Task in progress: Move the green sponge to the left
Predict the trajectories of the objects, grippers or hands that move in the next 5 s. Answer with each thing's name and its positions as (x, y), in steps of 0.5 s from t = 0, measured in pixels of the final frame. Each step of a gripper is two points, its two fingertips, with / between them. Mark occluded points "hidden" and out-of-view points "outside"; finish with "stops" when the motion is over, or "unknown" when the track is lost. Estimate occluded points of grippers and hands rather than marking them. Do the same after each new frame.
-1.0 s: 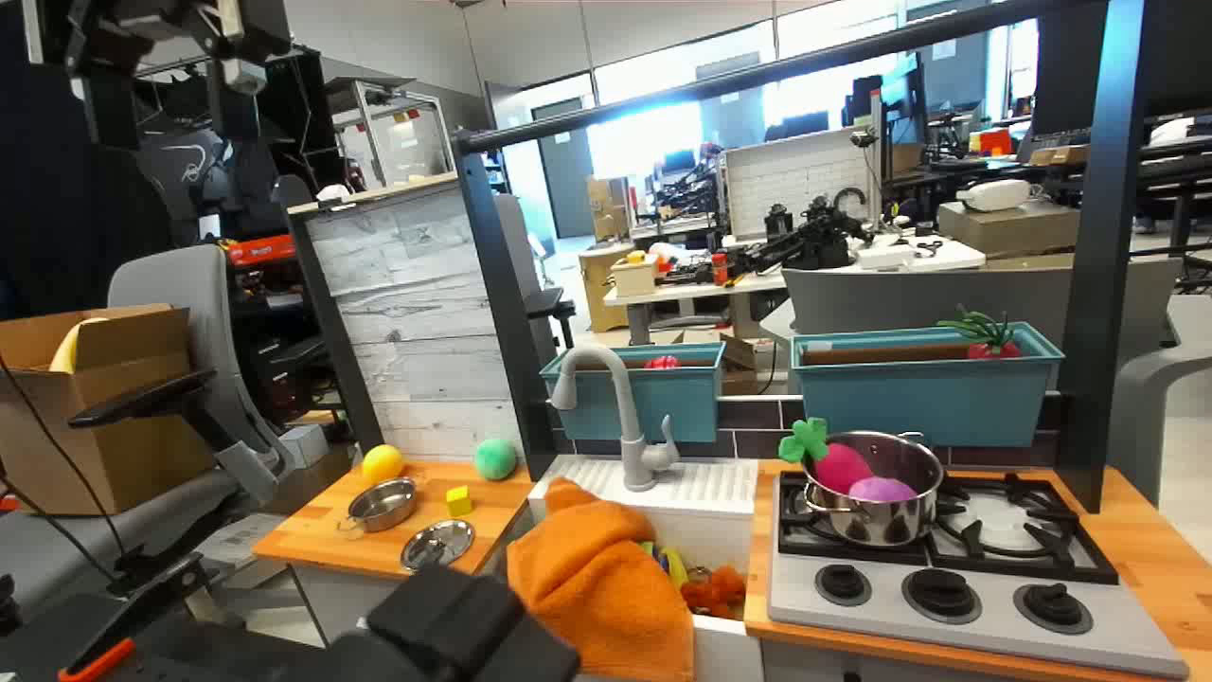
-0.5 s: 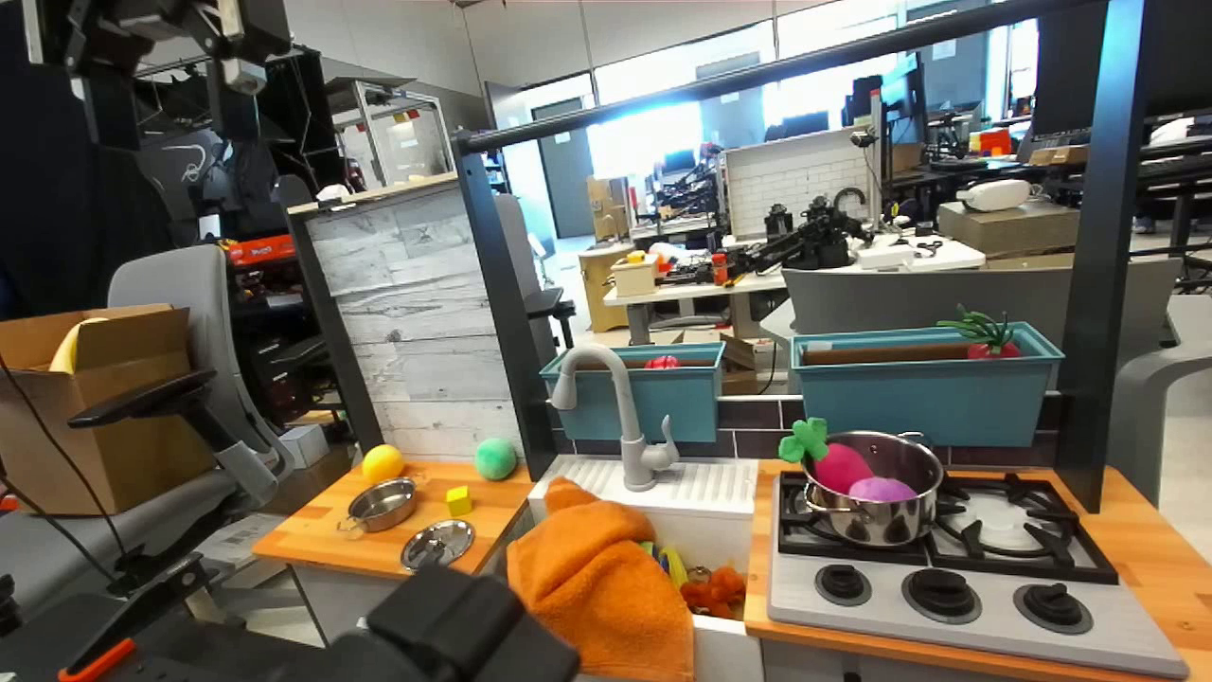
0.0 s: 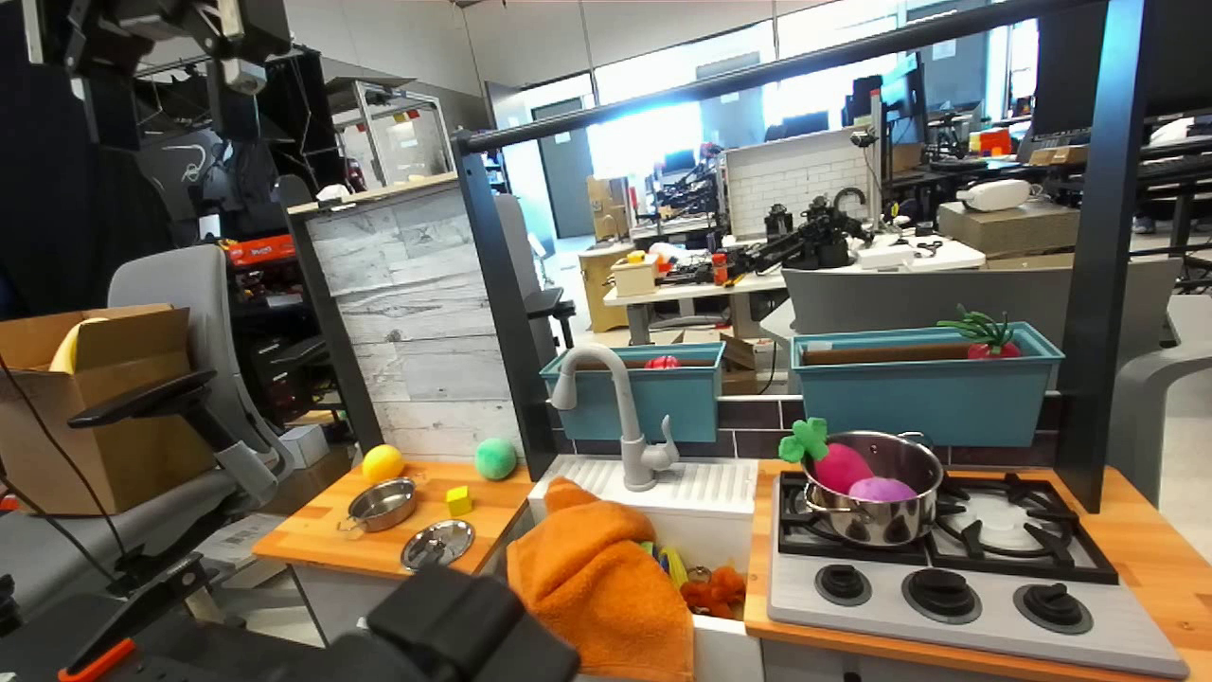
gripper: (238, 137)/(126, 148) (294, 224)/(204, 214) (351, 301)/(286, 282) (411, 317)/(359, 301) (466, 329)/(425, 311) (481, 356)/(448, 337) (476, 386)/(448, 364) (491, 415)/(467, 390) (499, 455)/(478, 428) (506, 482)/(490, 457) (505, 478)/(499, 469)

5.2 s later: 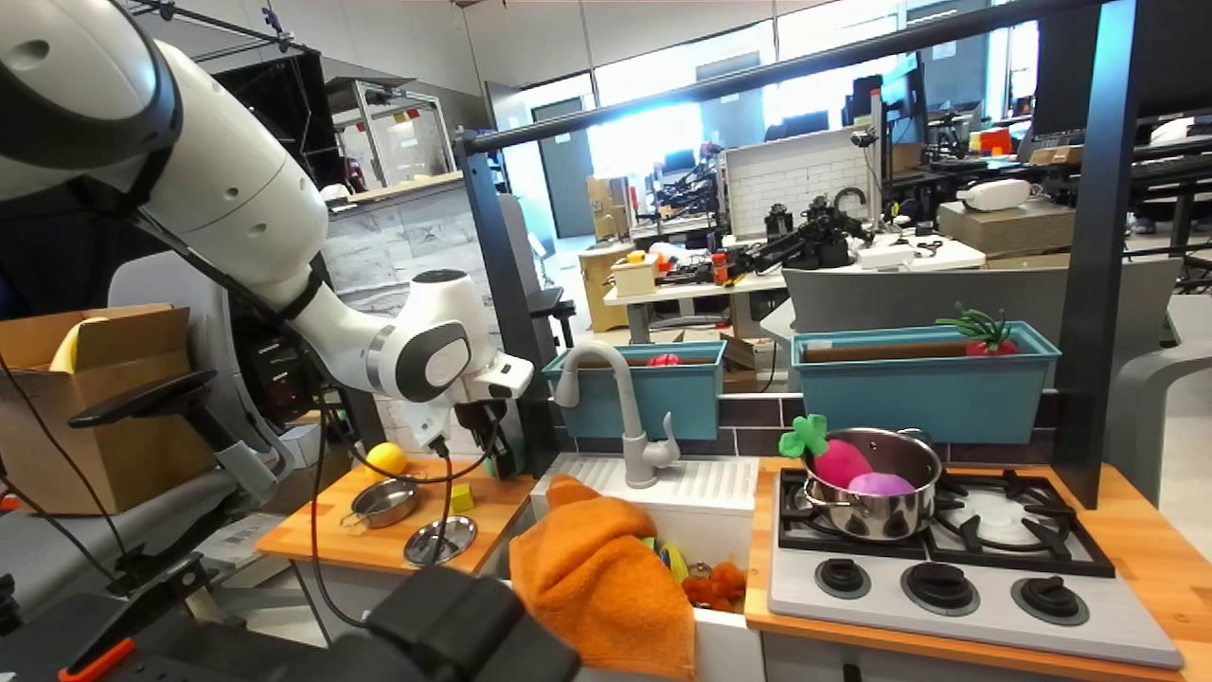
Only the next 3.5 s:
round green sponge: (500, 458) (490, 464) (456, 462) (440, 453) (426, 444) (428, 453) stops
gripper: (505, 478)/(500, 471) (484, 489)/(484, 489) (454, 486)/(454, 486) (438, 482)/(438, 482) (427, 469)/(427, 469) (435, 466)/(418, 464) (444, 462)/(404, 459) (439, 458)/(395, 456)

